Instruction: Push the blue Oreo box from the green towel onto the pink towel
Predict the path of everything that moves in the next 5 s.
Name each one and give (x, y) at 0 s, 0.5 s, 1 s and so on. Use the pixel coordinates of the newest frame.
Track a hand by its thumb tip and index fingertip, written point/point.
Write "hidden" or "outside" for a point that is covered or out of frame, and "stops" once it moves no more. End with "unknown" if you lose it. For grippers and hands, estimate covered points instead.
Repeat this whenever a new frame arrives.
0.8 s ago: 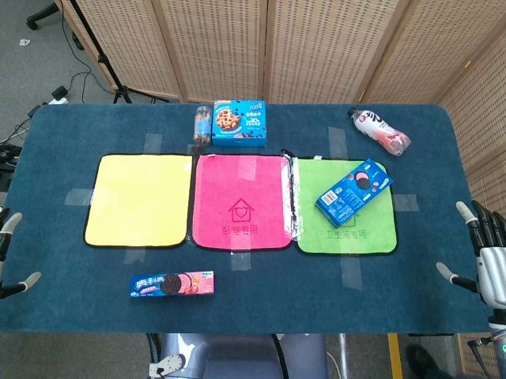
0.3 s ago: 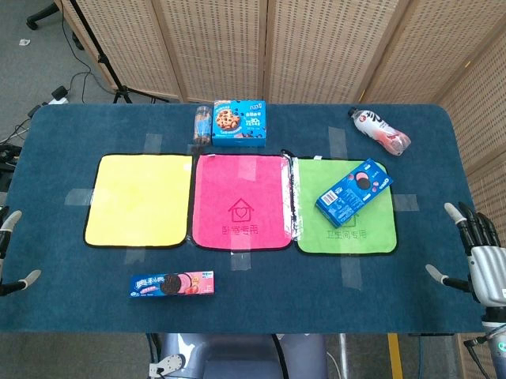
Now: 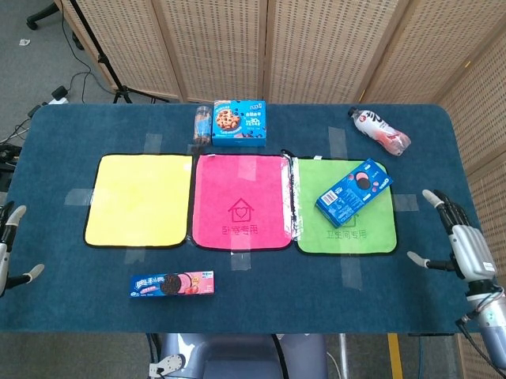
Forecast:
blue Oreo box: (354, 193) (354, 193) (354, 193) (348, 195) (307, 208) (287, 223) (281, 229) (281, 229) (281, 229) (281, 229) (263, 219)
left robot hand: (43, 266)/(24, 208) (44, 259)/(26, 201) (42, 258)/(23, 200) (40, 257)/(21, 200) (40, 257)/(21, 200) (38, 257)/(18, 200) (37, 258)/(17, 200) (39, 258)/(20, 201) (39, 258)/(19, 201) stops
right robot hand: (409, 253)/(424, 191) (425, 199)/(423, 160) (400, 196)/(399, 162) (375, 195)/(373, 166) (334, 200)/(329, 169) (292, 210)/(291, 173) (292, 216)/(290, 169) (331, 238)/(312, 190) (336, 255)/(307, 211) (311, 247)/(284, 202) (284, 237)/(263, 187)

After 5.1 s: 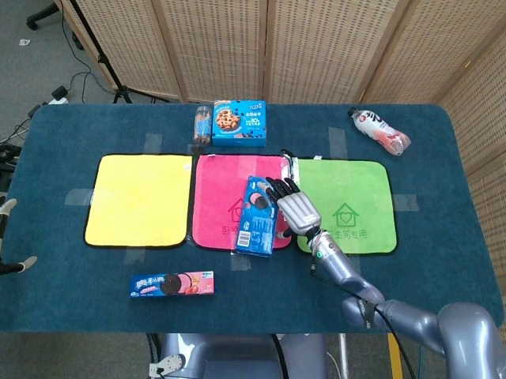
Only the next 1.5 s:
blue Oreo box: (258, 216) (243, 204) (239, 199) (238, 197)
right robot hand: (278, 235)/(259, 184) (262, 223)/(246, 171) (259, 209)/(247, 156) (328, 206)/(326, 150)

